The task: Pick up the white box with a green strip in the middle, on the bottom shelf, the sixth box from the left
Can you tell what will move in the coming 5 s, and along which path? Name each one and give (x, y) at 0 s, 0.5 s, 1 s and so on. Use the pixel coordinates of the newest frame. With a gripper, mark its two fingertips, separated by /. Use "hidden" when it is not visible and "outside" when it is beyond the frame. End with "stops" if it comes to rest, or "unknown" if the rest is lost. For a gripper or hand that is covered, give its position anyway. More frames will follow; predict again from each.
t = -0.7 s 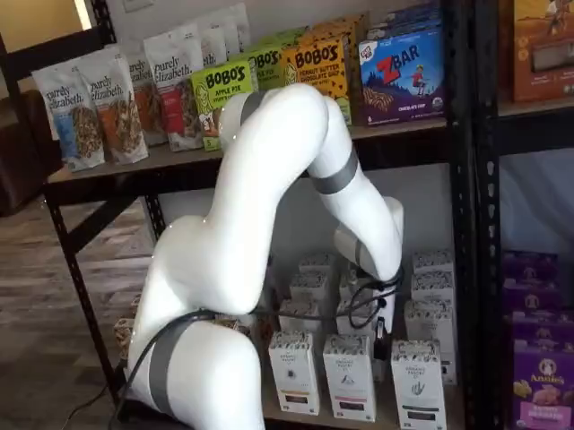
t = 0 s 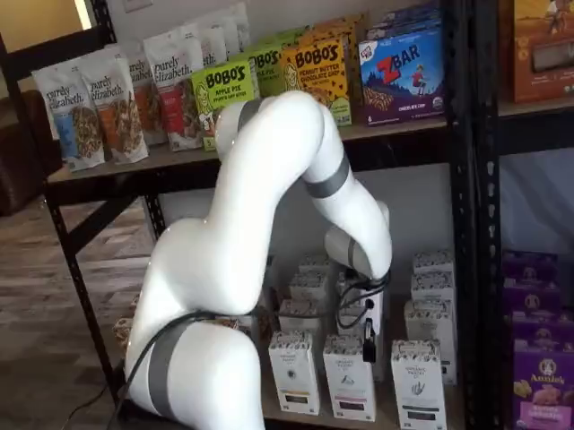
gripper: (370, 358)/(373, 329) (377, 363)/(380, 334) (385, 363)/(388, 333) (393, 366)/(395, 336) (397, 371)/(399, 342) (402, 377)/(403, 348) (405, 381)/(406, 352) (406, 378)/(406, 354) (405, 376)/(406, 355) (404, 372)/(404, 356) (399, 374)/(400, 358)

